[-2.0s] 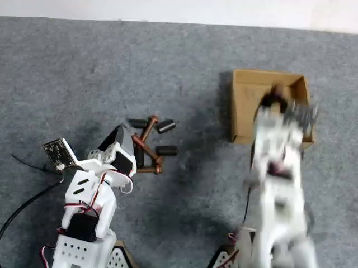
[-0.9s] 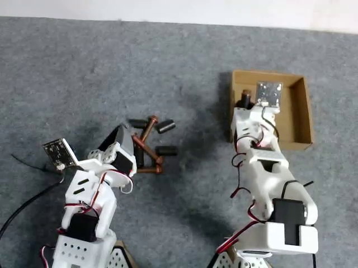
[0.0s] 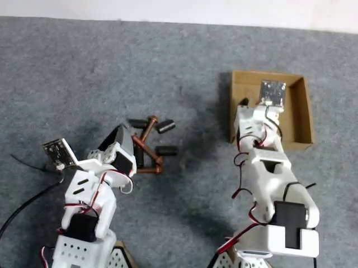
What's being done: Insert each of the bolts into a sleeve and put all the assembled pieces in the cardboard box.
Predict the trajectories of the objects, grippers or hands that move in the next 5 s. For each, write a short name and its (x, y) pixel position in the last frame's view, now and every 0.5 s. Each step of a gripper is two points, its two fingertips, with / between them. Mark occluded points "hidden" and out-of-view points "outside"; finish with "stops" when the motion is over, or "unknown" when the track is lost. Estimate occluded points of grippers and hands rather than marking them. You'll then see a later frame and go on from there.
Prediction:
left gripper: (120, 125)/(124, 124) (120, 125)/(124, 124) (120, 125)/(124, 124) (123, 126)/(127, 125) (126, 128)/(131, 126) (122, 128)/(126, 126) (106, 127)/(110, 126) (90, 126)/(95, 126) (81, 126)/(86, 126) stops
right gripper: (246, 98)/(265, 100) (247, 97)/(265, 100) (228, 109)/(248, 108) (215, 114)/(234, 111) (202, 119)/(220, 114) (193, 124)/(210, 118) (191, 130)/(207, 124) (188, 136)/(204, 129) (181, 139)/(196, 131) (172, 136)/(187, 127) (161, 126)/(175, 118)

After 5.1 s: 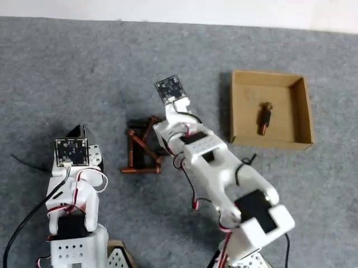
right gripper: (159, 124)/(173, 116) (158, 125)/(172, 117) (158, 127)/(171, 118) (160, 129)/(173, 121) (163, 133)/(173, 121) (165, 136)/(173, 123) (162, 133)/(170, 121) (160, 132)/(168, 120) (162, 134)/(170, 122) stops

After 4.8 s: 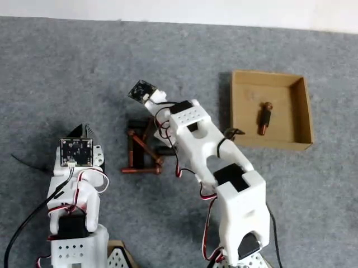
right gripper: (163, 136)/(172, 124) (162, 135)/(171, 124) (160, 134)/(171, 123) (160, 132)/(172, 123) (162, 131)/(175, 124) (164, 130)/(178, 125) (162, 132)/(175, 124) (160, 130)/(173, 123) (161, 127)/(173, 121) (162, 123)/(173, 119) (166, 121)/(176, 117)

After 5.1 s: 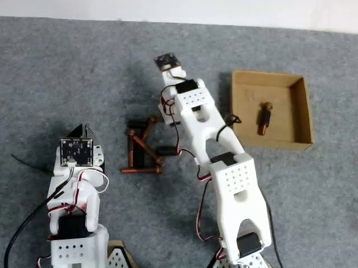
black sleeve: hidden hidden hidden hidden (195, 125) (203, 134) (209, 135) (225, 126) (230, 126) (229, 132) (229, 132)
right gripper: (167, 121)/(177, 117) (171, 121)/(181, 117) (177, 122)/(187, 117) (183, 123)/(194, 118) (189, 126)/(201, 121) (196, 134)/(208, 130) (202, 133)/(215, 130) (217, 122)/(231, 121) (223, 121)/(236, 120) (222, 127)/(235, 126) (222, 127)/(235, 126)

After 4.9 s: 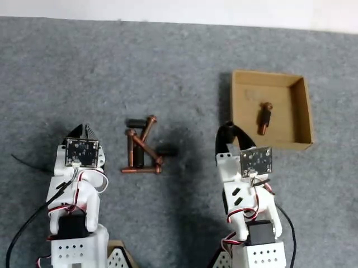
black sleeve: (229, 132) (230, 133) (230, 134) (232, 134) (235, 133) (237, 133) (237, 133) (237, 133) (237, 133) (224, 135) (211, 137)
black sleeve: (167, 151) (167, 151) (167, 151) (167, 151) (167, 151) (169, 148) (179, 137) (185, 130) stops
copper bolt: (148, 150) (148, 150) (148, 150) (148, 150) (148, 150) (148, 148) (149, 143) (157, 131) hidden (135, 116) (135, 116)
left gripper: (82, 124)/(87, 124) (115, 121)/(119, 132) (147, 119)/(150, 139) (151, 125)/(153, 146) (148, 133)/(148, 153) (146, 139)/(145, 157) (148, 137)/(147, 148) (157, 126)/(155, 134) (159, 114)/(161, 123) (142, 113)/(149, 118) (133, 114)/(142, 117)
right gripper: (222, 127)/(235, 126) (222, 128)/(235, 127) (223, 129)/(236, 128) (225, 129)/(238, 128) (228, 129)/(241, 127) (230, 128)/(243, 127) (230, 128)/(243, 127) (230, 128)/(243, 127) (230, 128)/(243, 127) (217, 131)/(230, 129) (204, 133)/(217, 130)

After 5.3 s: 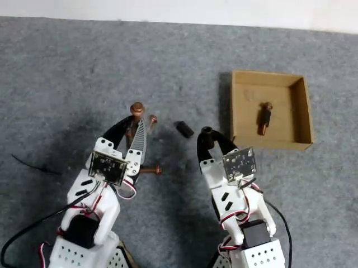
black sleeve: (208, 137) (189, 145) (177, 143) (178, 143) (178, 143) (179, 143) (182, 141) (190, 137) (201, 134) (216, 130) (232, 122)
copper bolt: (135, 116) (134, 108) (153, 113) (164, 120) (166, 127) (174, 137) (181, 139) (189, 135) (201, 132) (215, 128) (232, 121)
left gripper: (133, 116)/(143, 118) (129, 108)/(142, 110) (149, 115)/(162, 118) (161, 123)/(174, 124) (164, 129)/(177, 130) (167, 133)/(185, 138) (161, 131)/(189, 138) (150, 129)/(184, 131) (141, 125)/(165, 125) (115, 119)/(125, 118) (80, 118)/(84, 118)
right gripper: (201, 135)/(214, 131) (181, 143)/(194, 137) (170, 140)/(181, 134) (170, 140)/(182, 134) (171, 140)/(183, 135) (172, 141)/(184, 134) (175, 140)/(187, 132) (183, 136)/(195, 128) (194, 133)/(207, 125) (207, 127)/(222, 121) (224, 119)/(239, 114)

